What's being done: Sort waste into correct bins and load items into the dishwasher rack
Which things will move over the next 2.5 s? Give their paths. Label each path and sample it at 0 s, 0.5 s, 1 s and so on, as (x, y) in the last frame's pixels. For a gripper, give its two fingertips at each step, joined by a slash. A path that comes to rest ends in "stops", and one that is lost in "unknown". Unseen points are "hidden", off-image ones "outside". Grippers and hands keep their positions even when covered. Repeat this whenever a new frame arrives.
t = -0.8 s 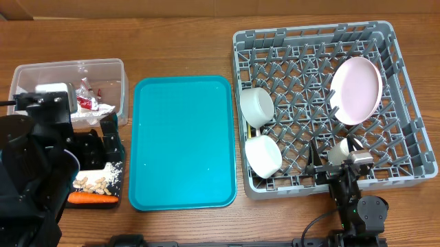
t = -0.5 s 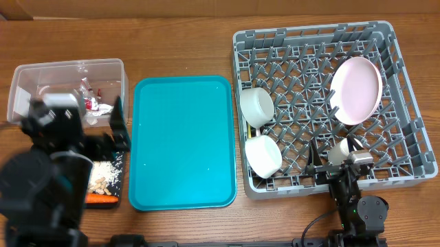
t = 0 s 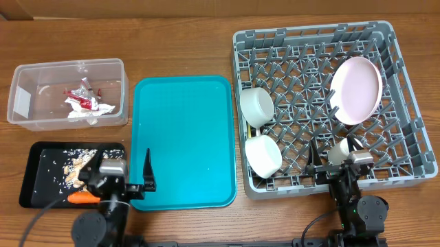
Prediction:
robot's left gripper: (104, 147)/(147, 149) (123, 144)/(160, 148) stops

